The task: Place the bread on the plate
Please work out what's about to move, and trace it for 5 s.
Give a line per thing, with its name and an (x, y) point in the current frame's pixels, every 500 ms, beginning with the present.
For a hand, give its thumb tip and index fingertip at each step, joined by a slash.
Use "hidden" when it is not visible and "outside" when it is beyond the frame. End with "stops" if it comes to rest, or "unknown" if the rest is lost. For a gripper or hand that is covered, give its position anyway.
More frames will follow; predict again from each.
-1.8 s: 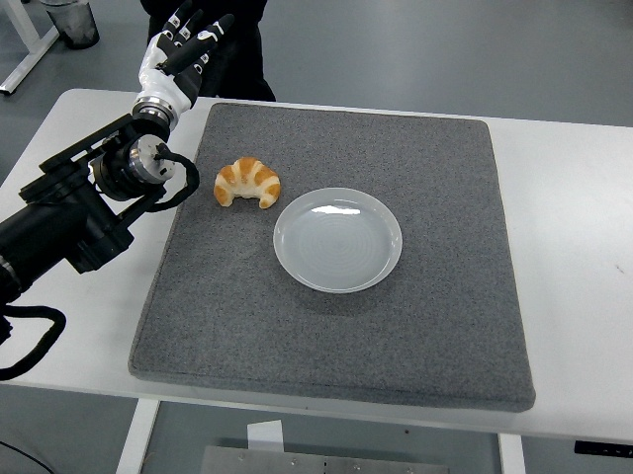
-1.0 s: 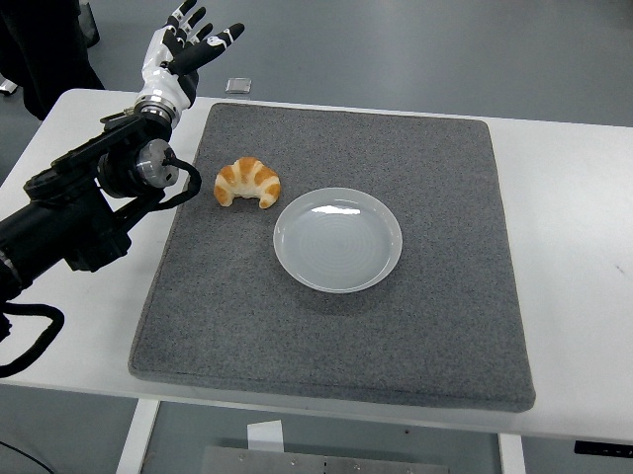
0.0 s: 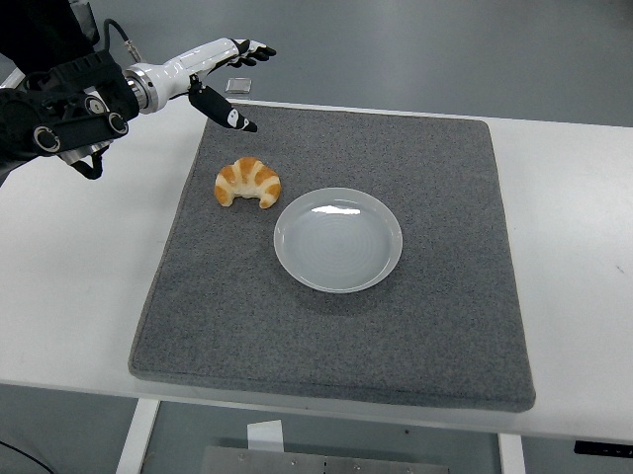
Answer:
golden croissant: (247, 182) (247, 182) (247, 182) (247, 182) (247, 182) (247, 182) (248, 179) (249, 178) (261, 144) (269, 86) (325, 99)
black and white robot hand: (256, 129)/(275, 52) (234, 164)/(272, 98) (230, 179)/(265, 114) (234, 192)/(264, 131) (249, 205)/(276, 146) (255, 205)/(281, 153) (260, 198)/(280, 163) (262, 194)/(279, 169) (276, 160)/(292, 134) (285, 104)/(303, 76) (337, 120)/(363, 94)

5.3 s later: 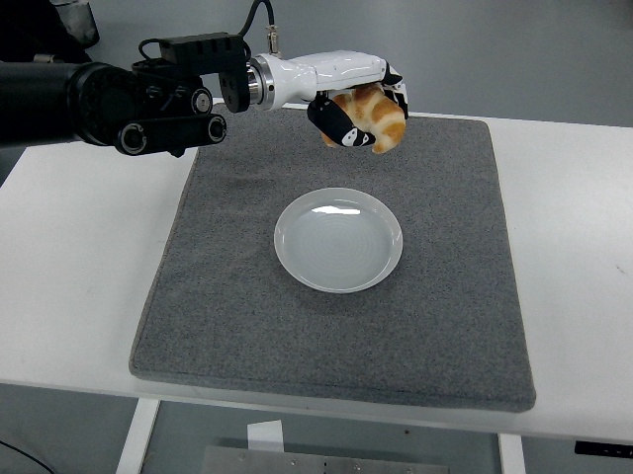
golden croissant: (365, 118) (371, 163) (358, 198) (344, 224) (337, 231) (336, 231) (337, 233) (342, 227) stops
black and white robot hand: (374, 139)/(407, 116) (378, 183)/(413, 165) (364, 216)/(397, 200) (350, 240)/(381, 225) (342, 247)/(373, 233) (341, 247)/(371, 233) (343, 249)/(376, 230) (350, 243)/(401, 199) (367, 201)/(417, 129) (353, 89)/(355, 11) (270, 3)/(228, 0)

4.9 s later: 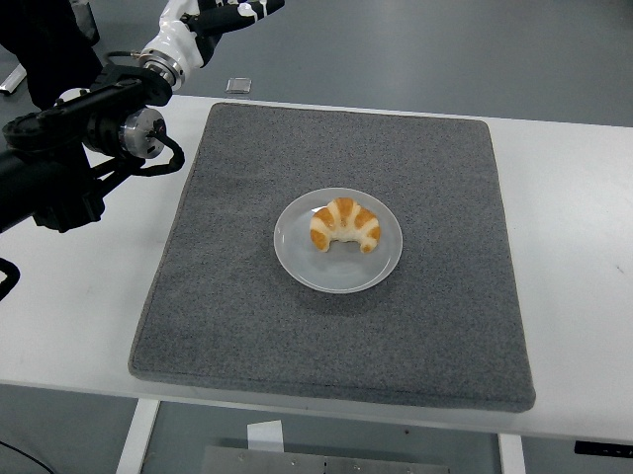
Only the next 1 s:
black and white robot hand: (283, 1)/(242, 0) (210, 10)/(163, 0) (210, 16)/(168, 4)

